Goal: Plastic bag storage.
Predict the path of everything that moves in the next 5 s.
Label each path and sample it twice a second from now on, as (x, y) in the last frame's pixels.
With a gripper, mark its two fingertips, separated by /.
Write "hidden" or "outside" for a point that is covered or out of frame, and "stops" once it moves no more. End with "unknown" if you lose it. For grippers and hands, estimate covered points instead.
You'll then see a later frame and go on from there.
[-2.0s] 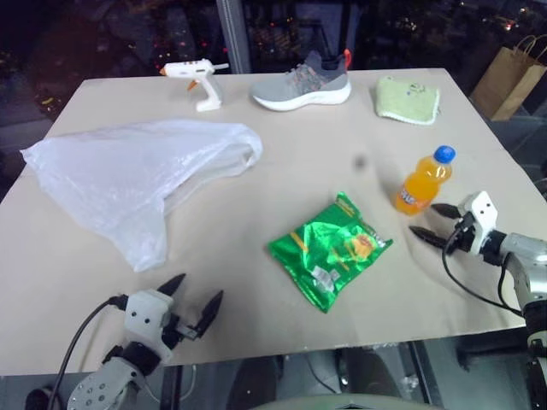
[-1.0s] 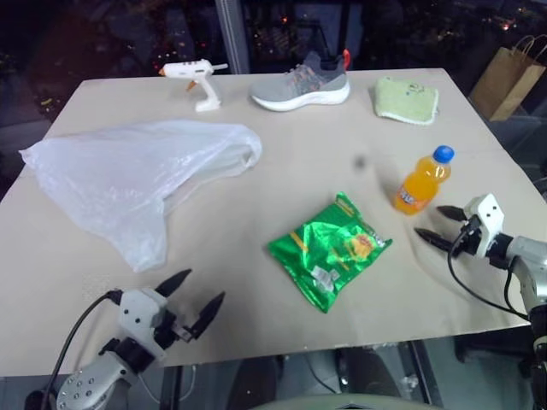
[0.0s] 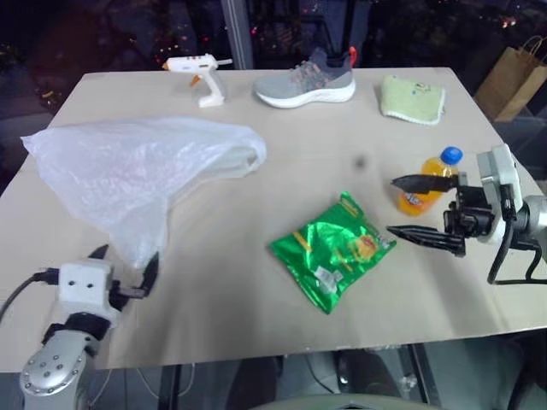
white plastic bag: (135, 173) (140, 170) (147, 173) (140, 150) (144, 153) (139, 150) (133, 154) (123, 158) (111, 164) (118, 169) (118, 154)
green chip packet: (329, 251) (329, 251) (329, 251) (326, 254) (313, 268) (311, 272) (308, 272) (299, 263) (282, 243) (222, 77) (197, 61)
left gripper: (108, 244)/(158, 251) (142, 246)/(191, 249) (178, 246)/(188, 246) (164, 209)/(169, 209) (149, 213)/(154, 214) (126, 205)/(130, 206) (118, 210)/(123, 210) (88, 220)/(93, 221) (57, 219)/(62, 220) (84, 199)/(88, 201) (109, 159)/(114, 161)
right gripper: (391, 182)/(385, 228) (388, 179)/(383, 225) (383, 179)/(377, 222) (381, 206)/(371, 237) (354, 231)/(349, 246) (343, 203)/(342, 209) (346, 216)/(340, 237) (332, 227)/(327, 249) (313, 225)/(311, 230) (278, 76)/(275, 81) (261, 50)/(257, 58)

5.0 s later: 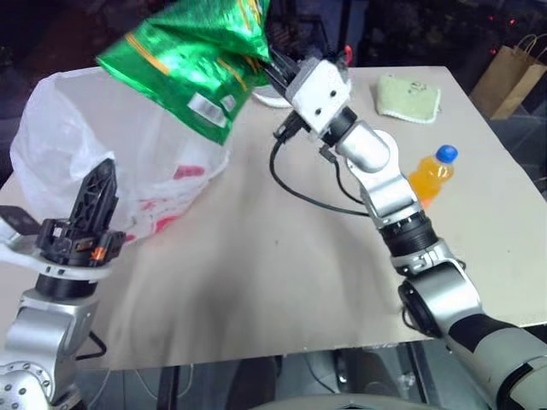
white plastic bag: (118, 154) (148, 147) (193, 145) (224, 149) (215, 157) (221, 158) (222, 160) (218, 161) (224, 160) (214, 163) (214, 163)
green chip packet: (197, 61) (191, 85) (214, 124) (244, 165) (241, 182) (245, 182) (245, 183) (242, 185) (242, 183) stops
orange soda bottle: (423, 182) (423, 182) (423, 182) (423, 182) (425, 182) (432, 182) (433, 183) (369, 84) (273, 160) (258, 182) (286, 193)
left gripper: (109, 159)/(114, 161) (178, 148)/(182, 150) (230, 158)/(234, 160) (177, 150)/(182, 152) (152, 135)/(157, 137) (183, 133)/(188, 135) (185, 142)/(190, 143) (188, 145)/(192, 147) (184, 149)/(188, 150) (184, 145)/(189, 146) (186, 141)/(191, 143)
right gripper: (261, 50)/(257, 58) (246, 71)/(243, 82) (252, 104)/(242, 129) (287, 102)/(268, 145) (368, 112)/(350, 153) (462, 147)/(433, 169) (440, 162)/(415, 177) (376, 61)/(344, 79) (275, 135)/(250, 166) (245, 149)/(234, 186) (259, 125)/(243, 168)

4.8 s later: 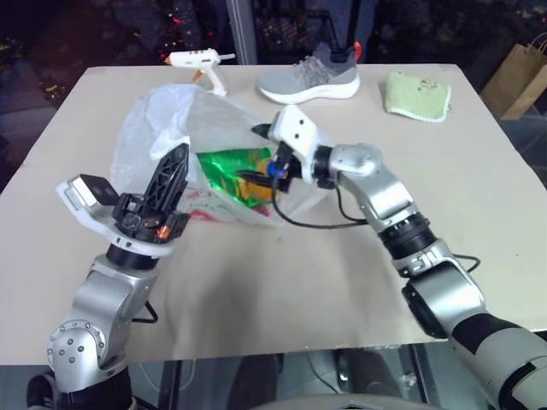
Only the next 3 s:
white plastic bag: (214, 161) (215, 167) (218, 167) (220, 164) (255, 131) (298, 108) (286, 143)
green chip packet: (235, 180) (243, 184) (246, 184) (248, 183) (270, 158) (291, 131) (275, 143)
orange soda bottle: (269, 182) (311, 209) (309, 209) (305, 207) (307, 178) (309, 147) (301, 162)
left gripper: (184, 143)/(188, 145) (190, 138)/(195, 139) (197, 137)/(202, 139) (200, 137)/(205, 139) (189, 83)/(194, 84) (188, 74)/(196, 73) (190, 212)/(210, 212)
right gripper: (250, 129)/(236, 173) (273, 119)/(253, 159) (317, 172)/(297, 198) (330, 185)/(319, 196) (369, 106)/(366, 107) (422, 71)/(415, 75) (408, 196)/(394, 211)

